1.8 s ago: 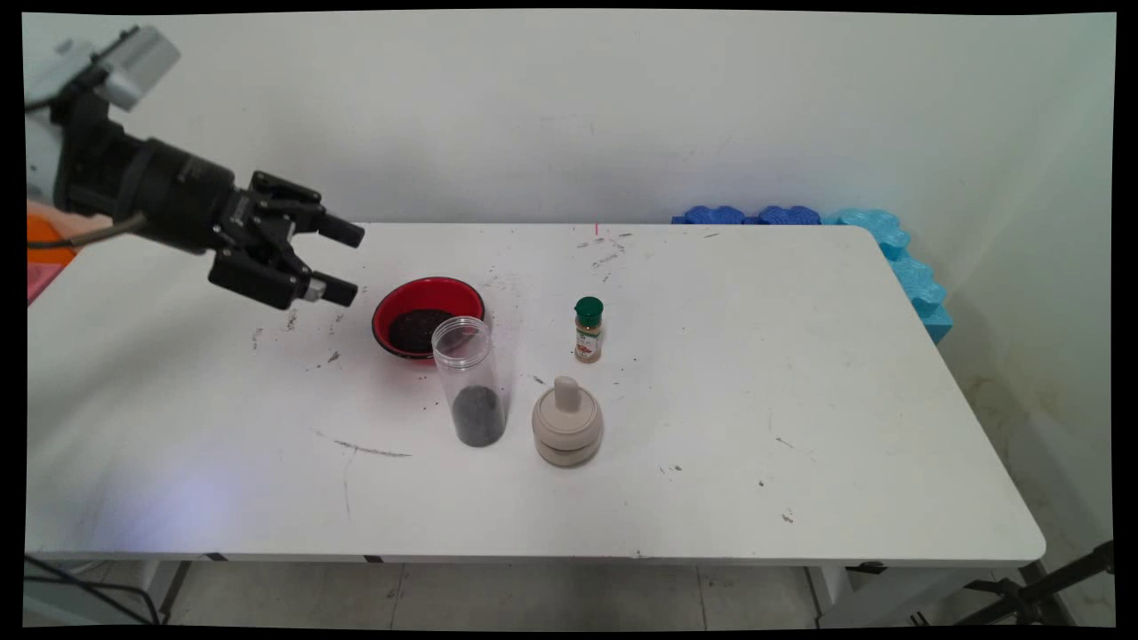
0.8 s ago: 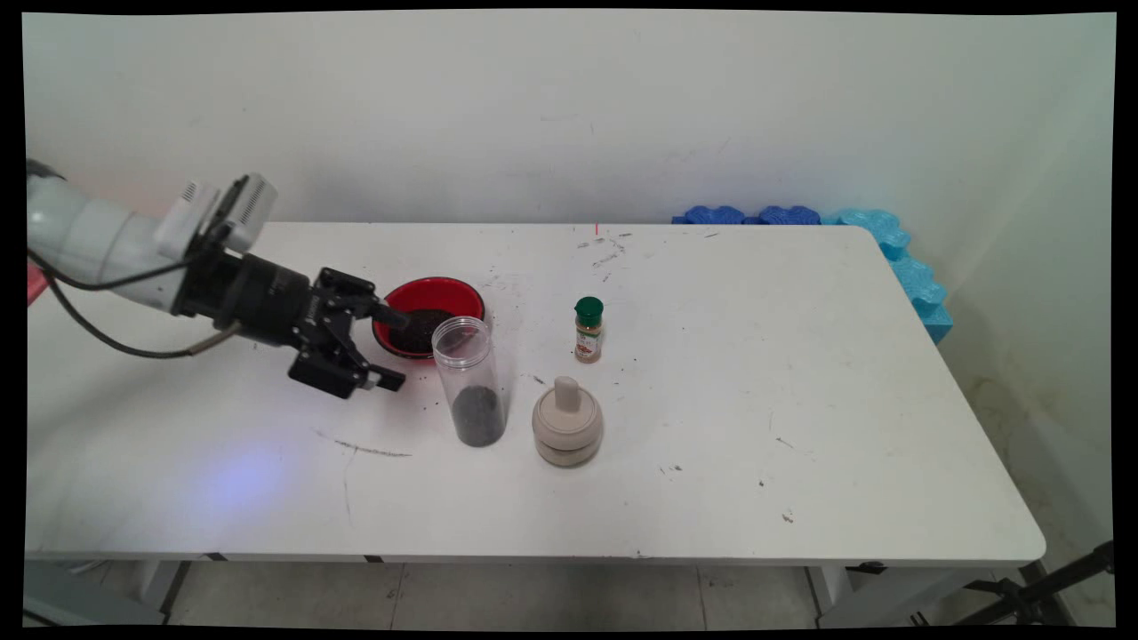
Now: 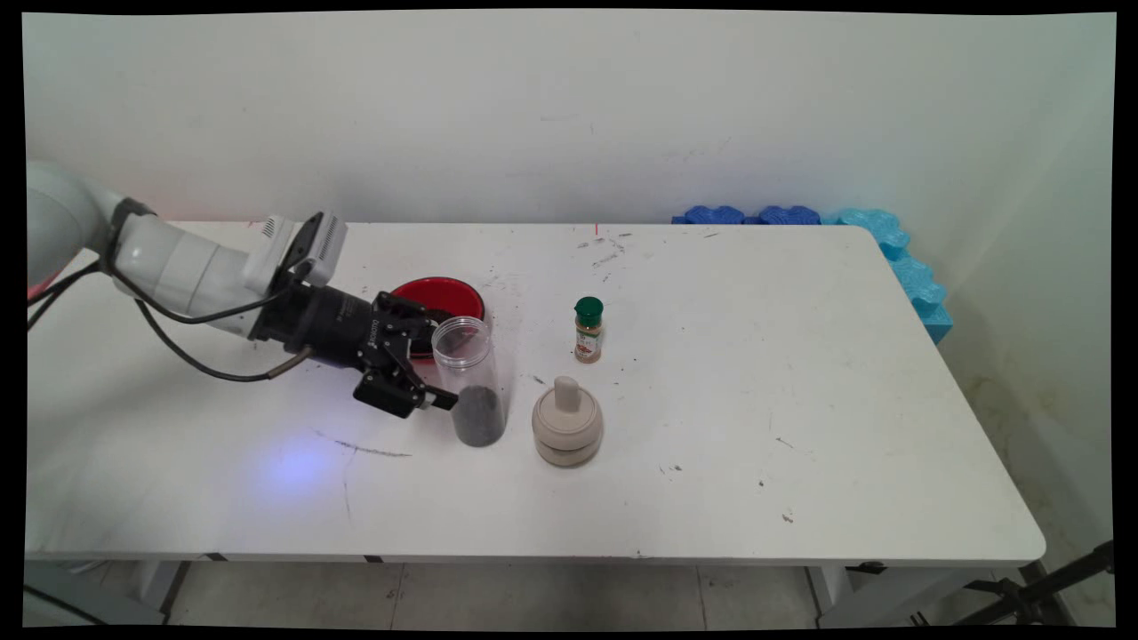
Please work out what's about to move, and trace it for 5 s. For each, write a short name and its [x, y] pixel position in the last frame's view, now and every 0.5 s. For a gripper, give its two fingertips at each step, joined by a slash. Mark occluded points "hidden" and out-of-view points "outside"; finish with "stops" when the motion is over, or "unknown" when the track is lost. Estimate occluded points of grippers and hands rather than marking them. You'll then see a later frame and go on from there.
clear plastic jar: [469, 380] [469, 380] [468, 379] [447, 352] [421, 322] [404, 303] [398, 293] [397, 288] [396, 283] [403, 287] [410, 291]
black robot gripper: [455, 402]/[459, 340] [462, 398]/[463, 343] [469, 394]/[468, 347] [449, 364]/[447, 321] [422, 330]/[420, 291] [406, 310]/[405, 275] [400, 294]/[400, 268] [400, 281]/[399, 268] [400, 268]/[398, 268] [404, 265]/[395, 276] [408, 262]/[392, 283]

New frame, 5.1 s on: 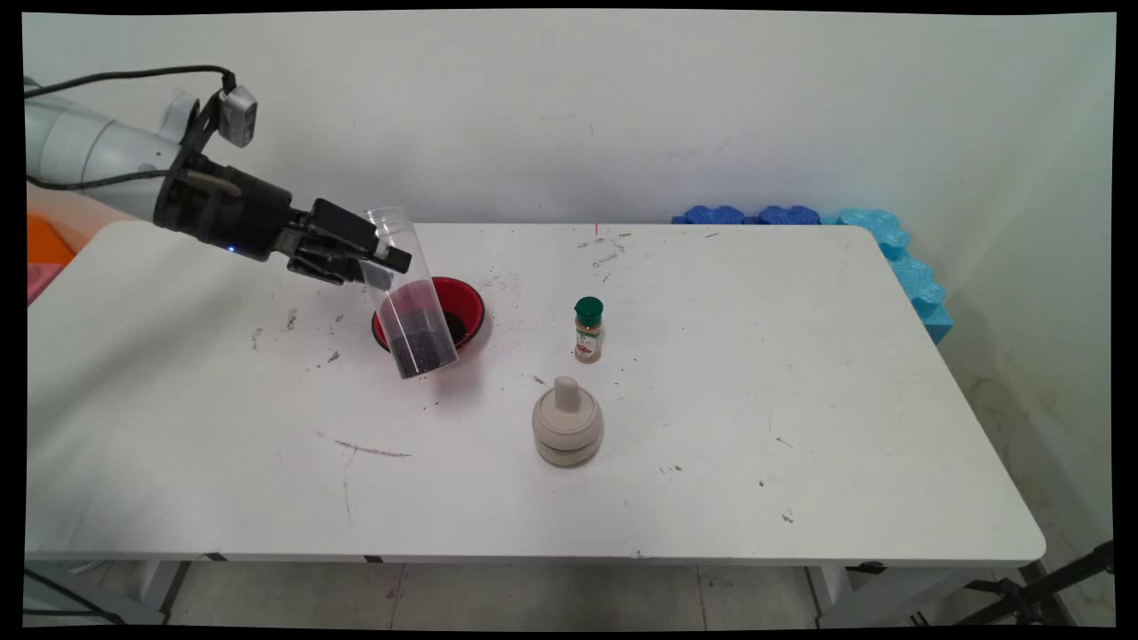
clear plastic jar: [411, 292] [420, 289] [427, 287] [431, 284] [434, 280] [438, 275] [442, 269] [447, 264] [456, 257] [461, 250] [463, 243]
black robot gripper: [409, 261]/[391, 284] [420, 252]/[392, 287] [429, 244]/[395, 287] [433, 237]/[401, 286] [432, 233]/[405, 286] [435, 233]/[413, 287] [437, 233]/[422, 288] [441, 232]/[431, 287] [448, 229]/[443, 284] [450, 226]/[448, 277] [449, 223]/[448, 272]

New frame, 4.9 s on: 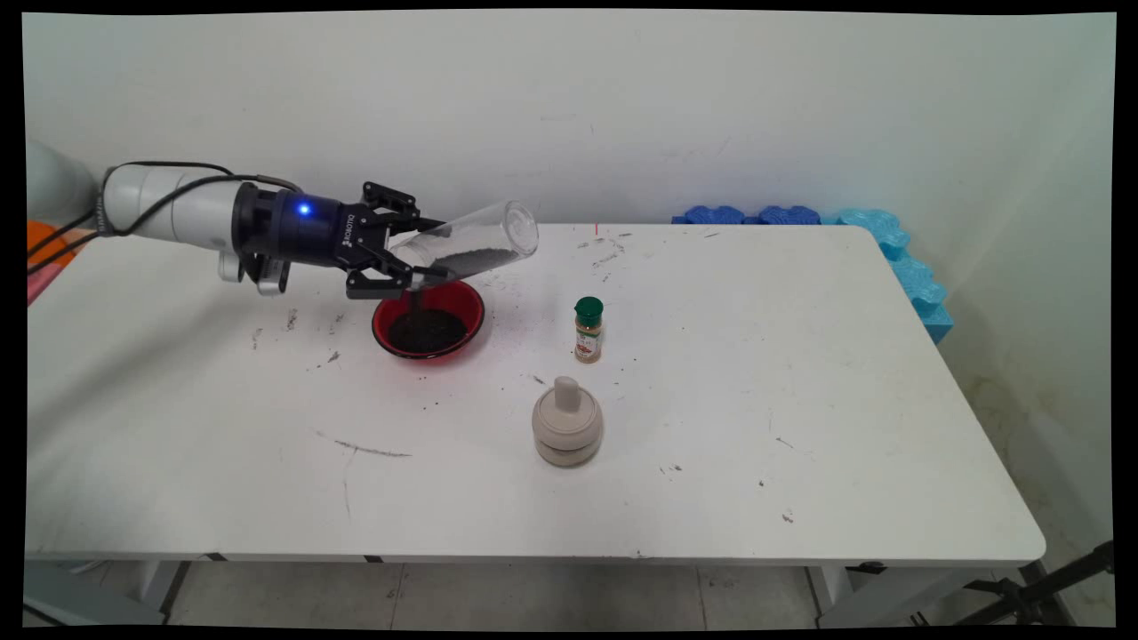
clear plastic jar: [462, 245] [464, 238] [467, 226] [469, 219] [469, 218] [468, 220] [465, 230] [462, 239] [457, 245] [452, 255] [451, 258]
black robot gripper: [448, 224]/[448, 274] [450, 222]/[448, 268] [452, 217]/[451, 260] [454, 211]/[454, 253] [455, 210]/[455, 252] [453, 212]/[453, 254] [453, 211]/[452, 261] [453, 210]/[450, 266] [453, 206]/[441, 263] [449, 211]/[433, 262] [446, 218]/[430, 255]

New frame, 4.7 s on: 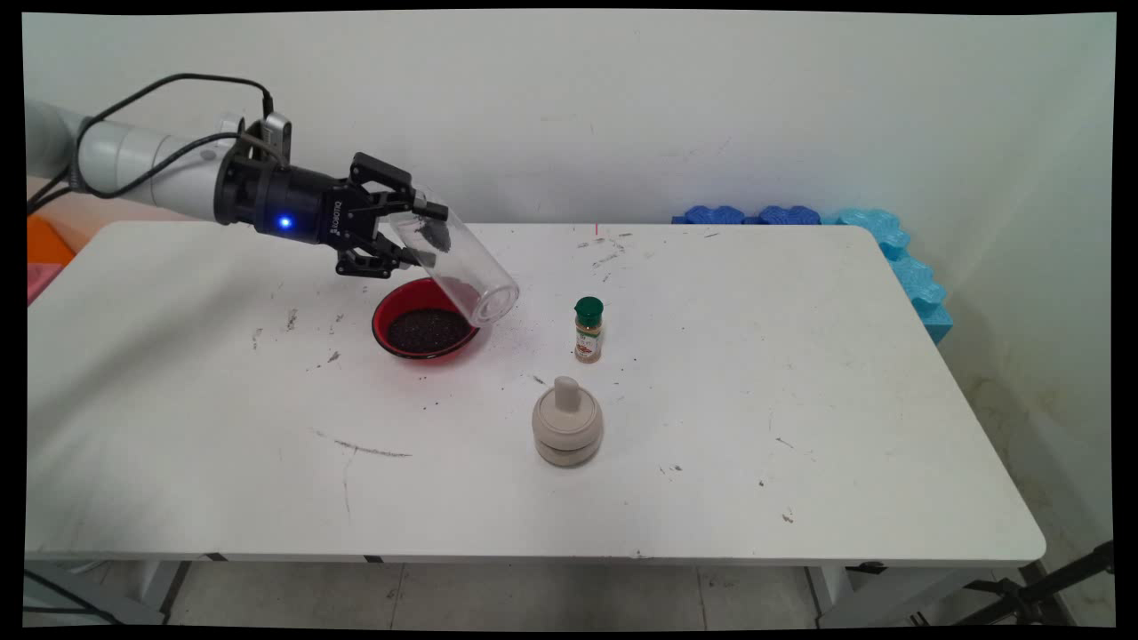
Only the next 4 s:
clear plastic jar: [452, 260] [450, 258] [442, 262] [434, 266] [434, 271] [437, 284] [445, 325] [457, 366] [466, 380]
black robot gripper: [448, 213]/[430, 261] [445, 220]/[430, 251] [440, 234]/[430, 251] [435, 249]/[430, 251] [435, 263]/[432, 249] [437, 284]/[435, 255] [445, 333]/[443, 296] [458, 376]/[456, 333] [468, 395]/[466, 350]

